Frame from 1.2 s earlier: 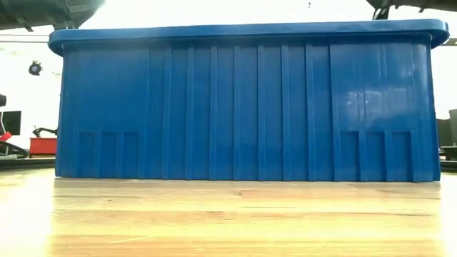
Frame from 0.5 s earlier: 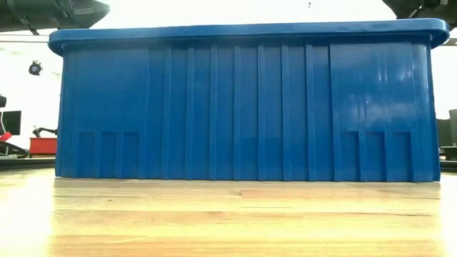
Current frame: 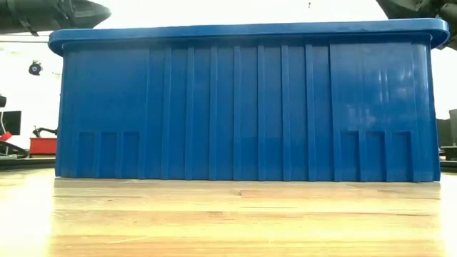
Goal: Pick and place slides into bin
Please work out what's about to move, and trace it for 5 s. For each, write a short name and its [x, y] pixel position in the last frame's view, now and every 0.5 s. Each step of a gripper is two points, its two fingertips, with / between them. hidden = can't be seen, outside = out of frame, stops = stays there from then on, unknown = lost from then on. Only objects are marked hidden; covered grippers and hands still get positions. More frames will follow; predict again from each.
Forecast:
left gripper: [111, 13]/[109, 14] [120, 22]/[116, 22] [111, 24]/[108, 25] stops
right gripper: outside [368, 11]/[373, 11] [365, 18]/[369, 15] [365, 21]/[370, 19] stops

